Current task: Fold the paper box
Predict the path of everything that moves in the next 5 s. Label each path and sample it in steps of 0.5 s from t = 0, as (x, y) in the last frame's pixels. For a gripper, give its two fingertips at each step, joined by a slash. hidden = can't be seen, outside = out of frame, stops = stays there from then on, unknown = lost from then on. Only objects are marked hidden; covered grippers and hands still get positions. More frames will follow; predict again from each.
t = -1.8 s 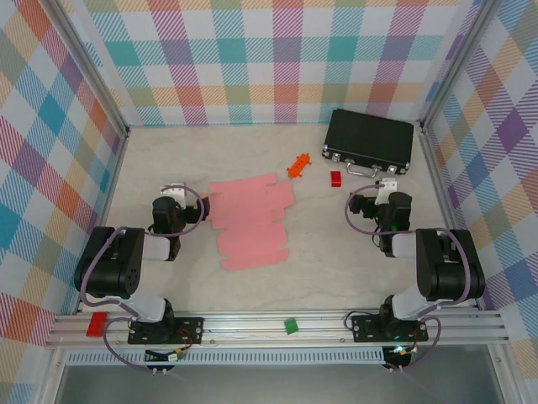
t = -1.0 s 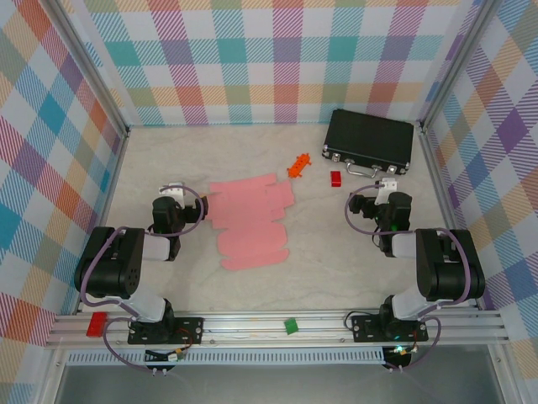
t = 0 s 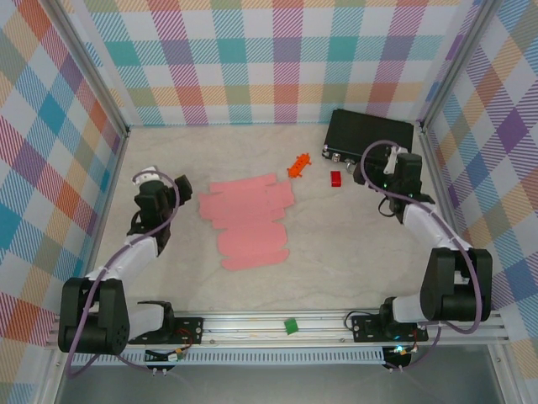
robot's left gripper: (152, 191)/(179, 179) (179, 192)/(198, 183) (200, 187)/(211, 180) (204, 184)/(214, 178) (207, 186)/(217, 180) (211, 186)/(219, 180) (214, 182)/(221, 176) (220, 184)/(227, 178) (222, 184)/(230, 178) (225, 180)/(233, 175) (228, 183)/(236, 178)
robot's right gripper: (359, 169)/(386, 175) (299, 167)/(321, 171) (273, 166)/(286, 168) (271, 169)/(280, 171) (271, 175)/(280, 177) (269, 176)/(276, 177) (268, 176)/(274, 178) (264, 176)/(270, 178) (257, 177)/(263, 179) stops

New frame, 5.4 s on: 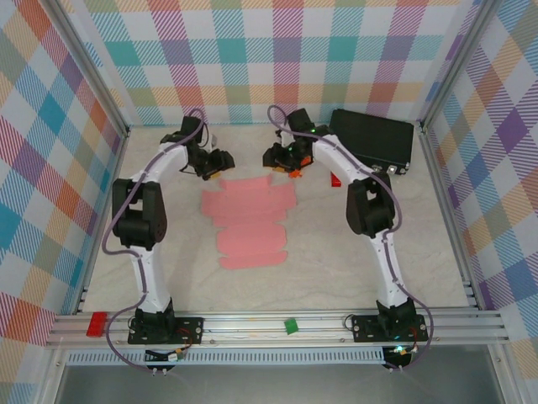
robot's left gripper: (220, 174)/(232, 169) (197, 197)/(212, 191) (198, 221)/(213, 213) (210, 224)/(221, 217) (213, 223)/(223, 217) (215, 223)/(224, 217) (218, 222)/(226, 217) (223, 217)/(232, 212) (231, 218)/(240, 213) (233, 218)/(241, 213) (228, 212)/(239, 207)
robot's right gripper: (265, 166)/(274, 169) (288, 188)/(299, 189) (291, 205)/(300, 207) (284, 211)/(291, 213) (282, 213)/(289, 215) (281, 214)/(285, 216) (278, 213)/(283, 215) (272, 209)/(278, 211) (265, 208)/(273, 210) (265, 212)/(272, 214) (268, 208)/(278, 210)

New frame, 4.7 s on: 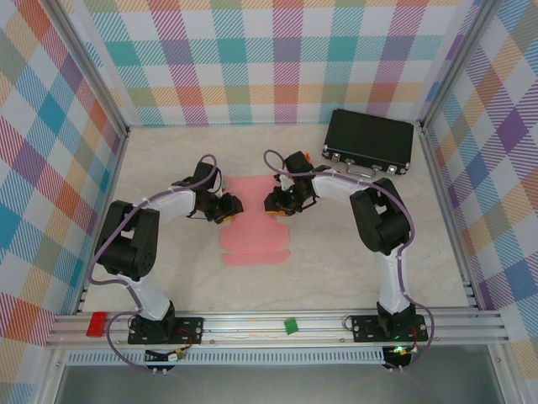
pink paper box: (254, 218) (254, 217) (254, 217) (254, 217) (254, 216) (251, 209) (255, 208) (257, 207) (257, 207) (259, 208) (265, 209)
robot's left gripper: (233, 217)/(241, 212) (223, 202)/(235, 197) (202, 195)/(214, 191) (201, 196)/(212, 192) (211, 190)/(214, 189) (213, 180)/(213, 180) (232, 170)/(232, 170) (236, 168)/(236, 168) (236, 168)/(236, 168) (236, 168)/(236, 168) (224, 158)/(240, 166)
robot's right gripper: (265, 212)/(272, 214) (270, 200)/(280, 201) (277, 178)/(287, 179) (275, 173)/(285, 174) (275, 173)/(285, 174) (284, 169)/(295, 169) (282, 163)/(292, 157) (276, 172)/(282, 166) (277, 175)/(281, 171) (278, 175)/(280, 174) (281, 178)/(282, 177)

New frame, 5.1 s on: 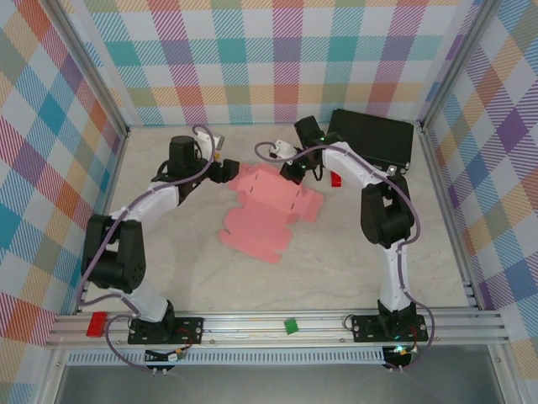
pink paper box: (266, 210) (268, 205) (266, 199) (266, 202) (267, 203) (266, 201) (266, 199) stops
robot's left gripper: (219, 156)/(237, 163) (194, 182)/(213, 178) (214, 222)/(224, 216) (232, 227)/(233, 226) (235, 225)/(235, 225) (237, 224)/(237, 224) (237, 224)/(237, 224) (236, 225)/(239, 222) (209, 208)/(221, 202) (194, 185)/(206, 178) (212, 189)/(222, 183)
robot's right gripper: (282, 175)/(282, 174) (277, 171)/(277, 171) (275, 167)/(275, 166) (273, 170)/(273, 169) (270, 177)/(270, 176) (267, 180)/(267, 179) (266, 176)/(266, 176) stops

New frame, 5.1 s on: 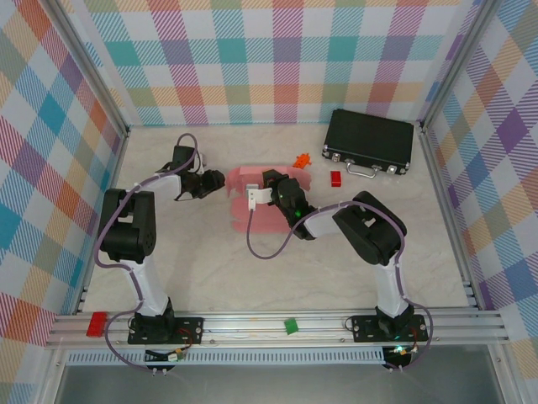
robot's left gripper: (214, 189)/(224, 184) (222, 190)/(230, 185) (221, 187)/(230, 182) (221, 185)/(229, 180) (216, 183)/(225, 177) (224, 185)/(231, 180) (232, 187)/(239, 184) (235, 187)/(242, 185) (240, 183)/(247, 183) stops

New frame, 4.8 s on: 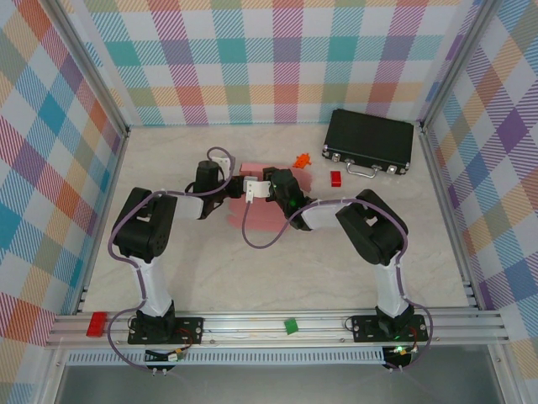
pink paper box: (265, 194) (263, 195) (261, 197) (261, 197) (260, 200) (260, 200) (258, 202) (257, 203) (257, 202) stops
robot's left gripper: (242, 180)/(247, 180) (244, 179)/(246, 180) (244, 181)/(245, 181) (241, 184)/(241, 184) (239, 185)/(240, 185) stops
robot's right gripper: (265, 172)/(265, 171) (265, 172)/(265, 172) (263, 177)/(263, 174) (262, 187)/(265, 170) (270, 173)/(281, 156) (316, 177)/(330, 169) (304, 189)/(314, 183) (295, 196)/(305, 190) (283, 199)/(291, 193) (277, 195)/(286, 191) (275, 191)/(283, 188)

